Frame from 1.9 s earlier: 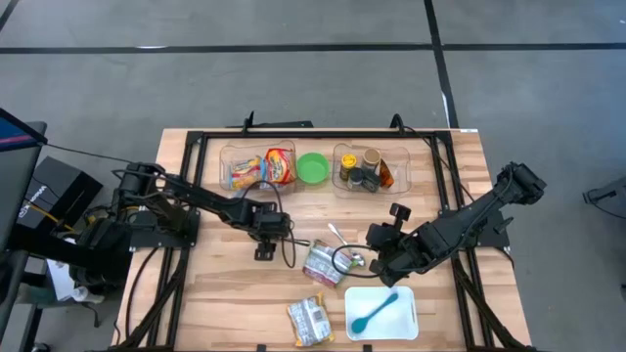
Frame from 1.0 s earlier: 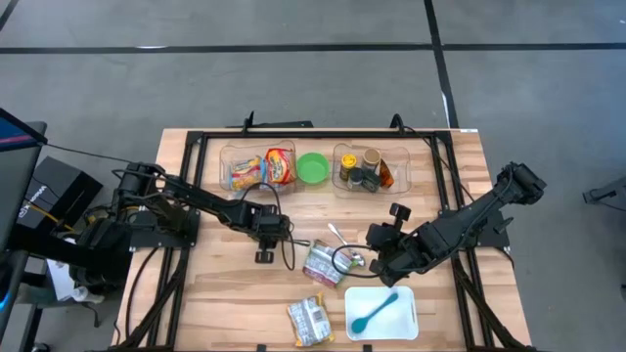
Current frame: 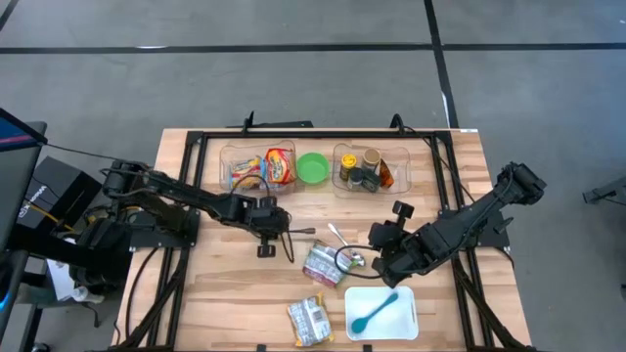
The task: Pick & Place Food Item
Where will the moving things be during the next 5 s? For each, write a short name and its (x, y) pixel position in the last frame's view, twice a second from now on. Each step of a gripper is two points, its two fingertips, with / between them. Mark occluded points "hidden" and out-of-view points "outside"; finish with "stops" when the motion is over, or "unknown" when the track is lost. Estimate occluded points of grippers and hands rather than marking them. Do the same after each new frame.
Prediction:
black serving spoon: (284, 232) (297, 224) (310, 215) (316, 211) (317, 209) (319, 206) stops
robot's left gripper: (282, 232)/(282, 232) (303, 224)/(303, 224) (310, 214)/(310, 215) (320, 203)/(320, 203) stops
robot's right gripper: (374, 227)/(374, 227) (374, 224)/(374, 224) (377, 213)/(377, 213) (397, 193)/(397, 193) (402, 193)/(402, 193) (383, 210)/(383, 210) (362, 206)/(363, 204) (345, 207)/(349, 203) (337, 214)/(341, 210) (342, 216)/(345, 212) (343, 218)/(345, 216)

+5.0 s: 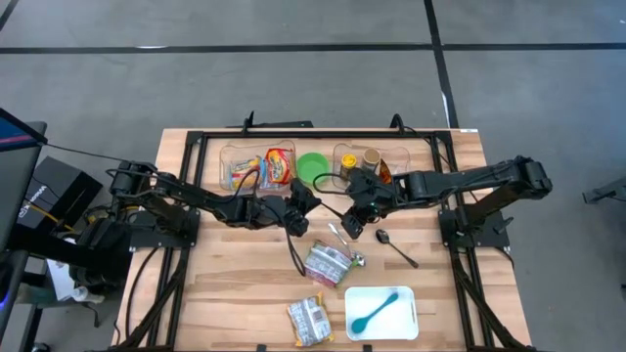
black serving spoon: (320, 202) (320, 203) (322, 208) (344, 234) (366, 259) (387, 285) (383, 303) (379, 307) stops
robot's left gripper: (321, 201)/(320, 201) (320, 201)/(320, 201) (321, 199)/(320, 203) (320, 198)/(319, 209) (319, 207)/(319, 217) stops
robot's right gripper: (343, 218)/(345, 216) (345, 220)/(345, 219) (345, 219)/(345, 219) (361, 211)/(361, 211) (395, 232)/(395, 232) (425, 283)/(425, 283) (419, 295)/(419, 295) (409, 298)/(409, 298) (408, 299)/(408, 297) (404, 296)/(403, 292) (406, 299)/(405, 293)

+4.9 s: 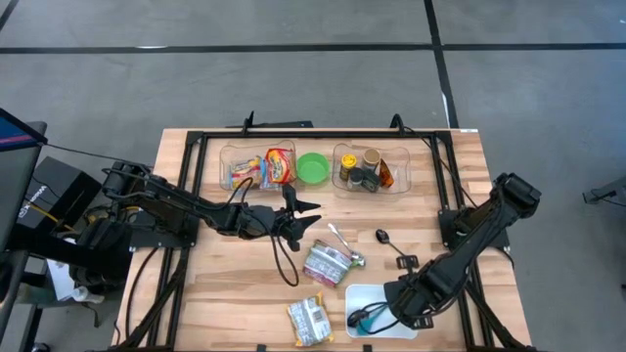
robot's right gripper: (406, 299)/(405, 293) (394, 281)/(393, 274) (375, 227)/(377, 222) (370, 228)/(373, 223) (381, 215)/(384, 211) (374, 224)/(377, 219) (345, 244)/(346, 239) (355, 234)/(356, 229) (376, 223)/(378, 218) (393, 230)/(396, 226) (397, 242)/(400, 239)

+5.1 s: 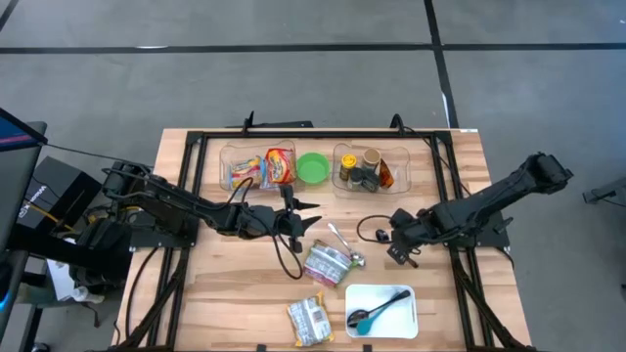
glossy black spoon: (395, 247) (395, 247) (395, 247) (395, 247) (395, 247) (395, 247) (395, 247) (392, 246) (389, 241) (385, 263) (387, 286)
robot's right gripper: (398, 242)/(400, 238) (390, 247)/(393, 243) (390, 248)/(393, 243) (392, 249)/(395, 245) (394, 248)/(397, 244) (396, 251)/(398, 247) (397, 250)/(397, 249) (392, 247)/(392, 247) (392, 236)/(392, 236) (385, 258)/(385, 258) (388, 289)/(388, 289)

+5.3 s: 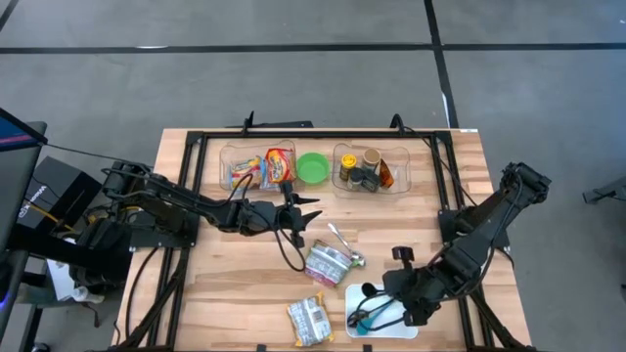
glossy black spoon: (388, 299) (383, 308) (380, 315) (377, 315) stops
robot's left gripper: (319, 200)/(321, 210) (319, 200)/(321, 210) (319, 200)/(321, 210) (319, 200)/(321, 210) (319, 200)/(321, 210) (319, 200)/(321, 210) (319, 200)/(321, 210) (319, 200)/(322, 210) (318, 203)/(320, 213) (310, 216)/(311, 226) (299, 248)/(298, 258)
robot's right gripper: (389, 291)/(389, 291) (384, 296)/(384, 296) (384, 302)/(383, 302) (383, 302)/(383, 302) (384, 305)/(383, 299) (384, 299)/(383, 293) (388, 282)/(388, 276) (388, 260)/(388, 259) (386, 235)/(386, 235) (384, 231)/(384, 231) (378, 232)/(378, 232)

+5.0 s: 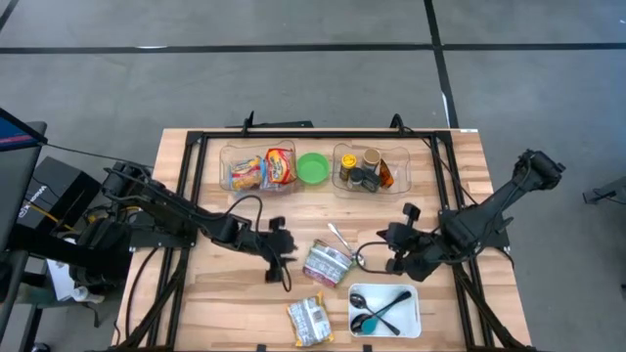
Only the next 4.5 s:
robot's left gripper: (299, 248)/(298, 258) (293, 259)/(294, 268) (294, 255)/(296, 262) (297, 263)/(299, 270) (298, 264)/(301, 270) (303, 268)/(306, 274) (307, 271)/(309, 276) (307, 269)/(309, 274) (309, 265)/(310, 267) (309, 264)/(309, 264)

